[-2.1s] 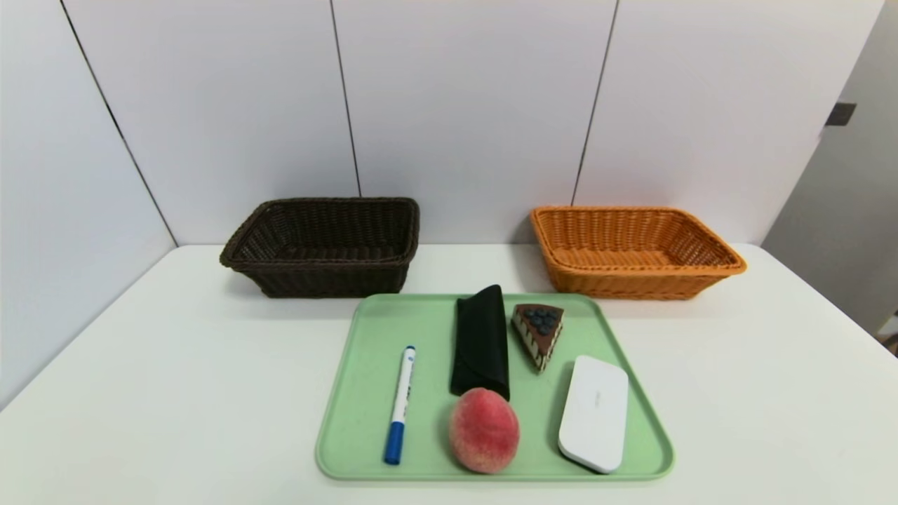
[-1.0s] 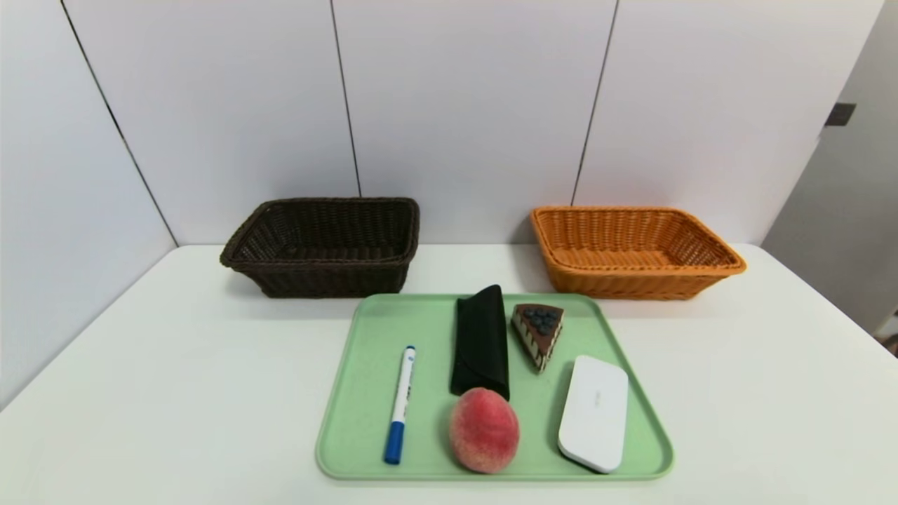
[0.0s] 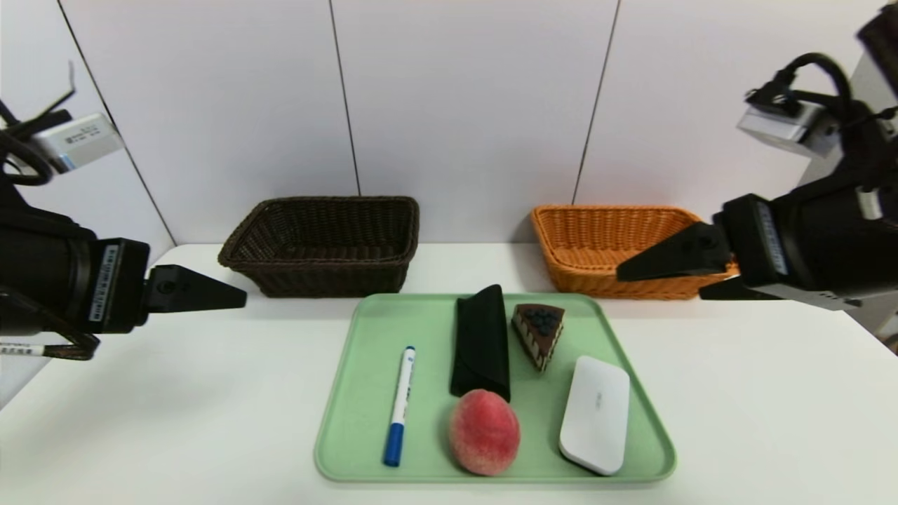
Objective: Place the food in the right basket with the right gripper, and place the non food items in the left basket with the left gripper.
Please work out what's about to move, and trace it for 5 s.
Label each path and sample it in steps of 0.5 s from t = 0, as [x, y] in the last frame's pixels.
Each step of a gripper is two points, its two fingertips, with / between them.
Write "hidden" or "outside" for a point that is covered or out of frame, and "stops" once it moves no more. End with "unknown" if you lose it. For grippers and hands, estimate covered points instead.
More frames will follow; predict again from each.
pink peach: [484, 431] [484, 431] [484, 431] [484, 431] [484, 431] [484, 431] [485, 408] [507, 351] [602, 190] [604, 204] [600, 220]
robot's left gripper: [157, 303]/[246, 301] [190, 339]/[277, 346] [205, 355]/[289, 362] [209, 366]/[293, 376] [204, 377]/[289, 388] [201, 381]/[286, 392] [202, 382]/[287, 393] [212, 364]/[295, 370] [234, 335]/[315, 337] [241, 323]/[321, 322] [244, 327]/[323, 326]
robot's right gripper: [613, 285]/[696, 300] [507, 354]/[601, 361] [453, 405]/[549, 402] [448, 426]/[540, 418] [438, 445]/[528, 432] [448, 445]/[518, 434] [453, 443]/[511, 434] [469, 321]/[528, 325] [582, 173]/[620, 197] [586, 199]/[616, 219] [589, 224]/[623, 245]

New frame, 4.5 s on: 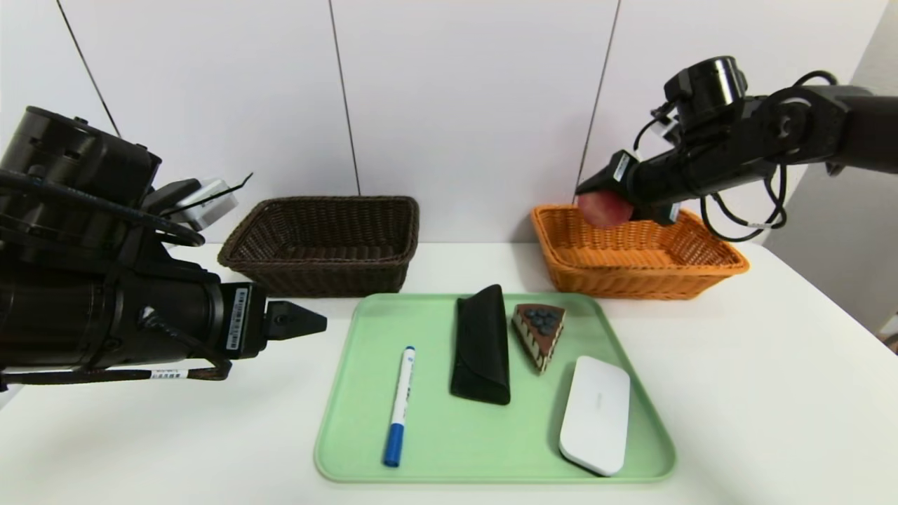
pink peach: [605, 203] [601, 219] [597, 234] [596, 240] [596, 240] [596, 240] [596, 240] hidden hidden hidden hidden
robot's left gripper: [241, 323]/[320, 322] [243, 327]/[322, 326] [249, 319]/[328, 314] [257, 308]/[335, 301] [265, 317]/[345, 314] [254, 326]/[335, 323] [248, 328]/[330, 325] [243, 328]/[325, 325] stops
robot's right gripper: [586, 197]/[617, 217] [589, 223]/[623, 245] [589, 212]/[630, 238] [571, 189]/[635, 220] [580, 289]/[669, 308] [574, 356]/[668, 372] [562, 383]/[656, 406] [553, 397]/[644, 422] [551, 403]/[641, 428] [549, 412]/[640, 438] [567, 418]/[619, 433]

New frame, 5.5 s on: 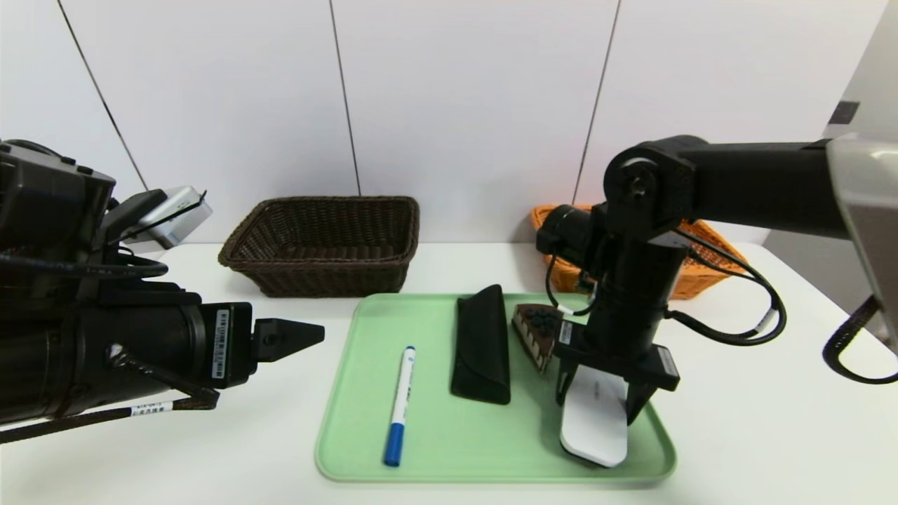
flat white case: [595, 405] [586, 314] [487, 157] [396, 113] [376, 173] [382, 213] [377, 240] [356, 247] [344, 251] stops
robot's left gripper: [235, 334]/[317, 331] [234, 338]/[316, 336] [234, 346]/[316, 345] [234, 335]/[316, 332] [214, 329]/[299, 322] [209, 332]/[295, 326] [211, 331]/[297, 327] [203, 321]/[289, 320] [174, 313]/[263, 312] [180, 312]/[264, 311] [174, 313]/[255, 313]
robot's right gripper: [570, 404]/[623, 421] [568, 324]/[621, 343] [454, 154]/[497, 172] [364, 118]/[405, 132] [351, 180]/[385, 183] [370, 209]/[400, 210] [364, 211]/[407, 212] [362, 156]/[418, 164] [392, 140]/[470, 150] [504, 269]/[591, 270] [534, 304]/[615, 323]

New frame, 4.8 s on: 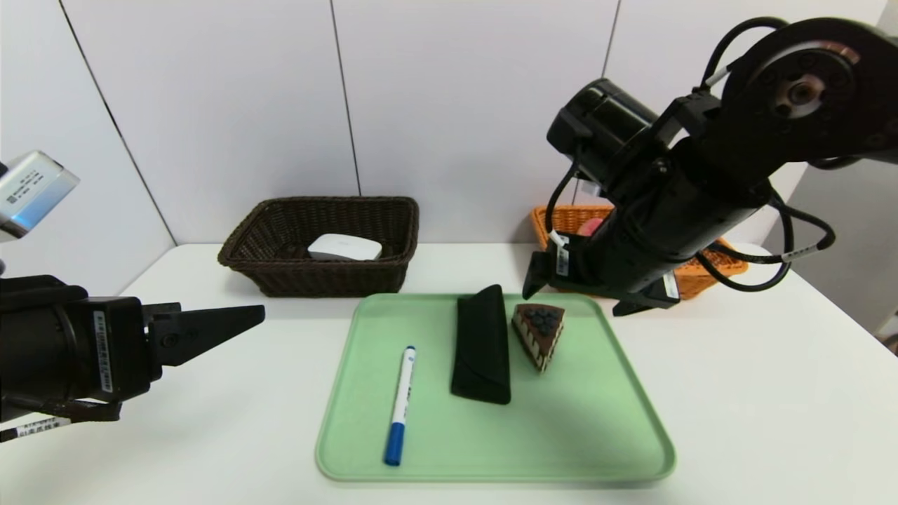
chocolate cake slice: [537, 334] [537, 334] [537, 334] [537, 334] [537, 334] [541, 332] [536, 308] [558, 232] [633, 183] [647, 207] [652, 217]
robot's left gripper: [172, 311]/[255, 310] [172, 318]/[253, 320] [170, 323]/[251, 325] [171, 325]/[251, 327] [174, 327]/[254, 331] [172, 333]/[252, 337] [165, 343]/[245, 349] stops
robot's right gripper: [534, 296]/[619, 312] [536, 314]/[614, 332] [529, 326]/[604, 344] [524, 329]/[596, 345] [518, 329]/[586, 345] [533, 334]/[558, 340] [529, 324]/[551, 329] [555, 221]/[577, 229] [633, 183]/[652, 194] [645, 205]/[662, 215] [658, 218]/[675, 227]

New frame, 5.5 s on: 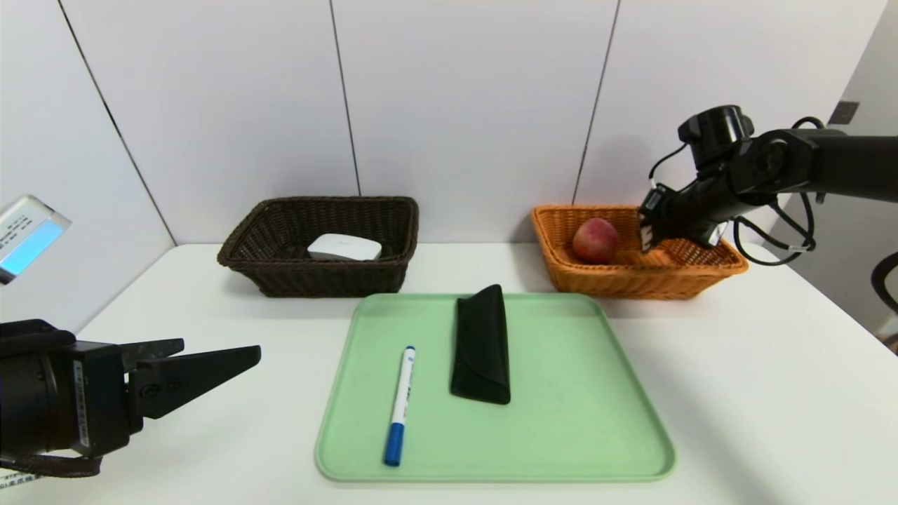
chocolate cake slice: [657, 227] [649, 239] [644, 245] stops
robot's left gripper: [175, 348]/[251, 352] [177, 350]/[253, 353] [209, 290]/[285, 286] [301, 246]/[375, 239] [383, 266]/[456, 273] [418, 293]/[490, 309] [435, 295]/[506, 312] [443, 306]/[517, 319] [448, 324]/[520, 336] [453, 328]/[521, 339] [452, 334]/[517, 346]
robot's right gripper: [652, 226]/[668, 235] [638, 225]/[677, 245] [634, 205]/[688, 230] [678, 197]/[769, 225] [854, 275]/outside [771, 275]/[856, 262] [703, 266]/[764, 262] [703, 278]/[770, 275] [710, 309]/[778, 305] [719, 318]/[789, 313] [721, 320]/[790, 315]

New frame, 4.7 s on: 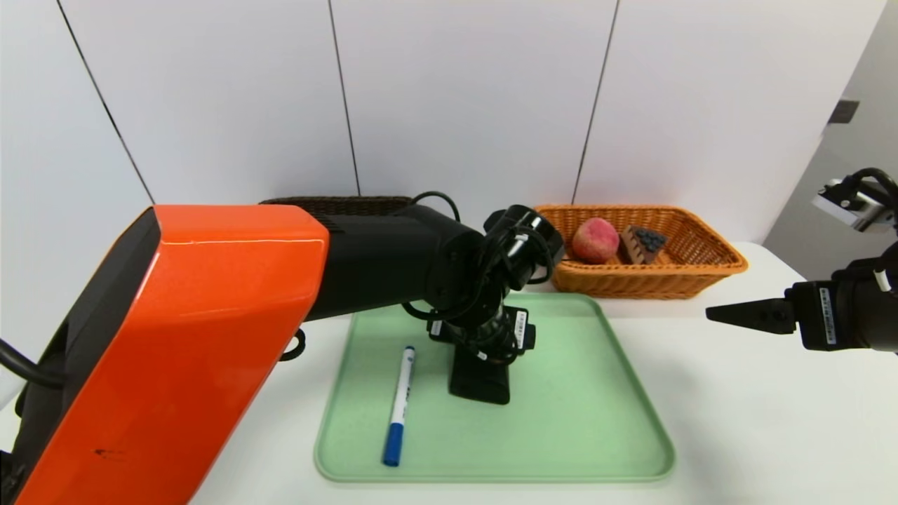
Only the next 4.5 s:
black glasses case: [481, 346] [481, 346] [480, 348] [458, 298] [421, 213] [351, 159] [299, 168] [294, 203] [293, 221] [298, 230]
robot's left gripper: [452, 330]/[519, 341] [452, 335]/[517, 347] [466, 338]/[501, 344] [477, 319]/[497, 322] [438, 218]/[458, 216] [333, 155]/[350, 149] [268, 184]/[283, 176] [283, 214]/[294, 203] [291, 228]/[300, 217] [291, 233]/[303, 219]
robot's right gripper: [720, 319]/[790, 314] [721, 324]/[791, 318] [722, 329]/[792, 322] [724, 330]/[794, 324] [724, 333]/[794, 326] [724, 332]/[794, 326] [724, 333]/[795, 326] [725, 339]/[795, 332] [724, 344]/[795, 337] [725, 350]/[796, 343]

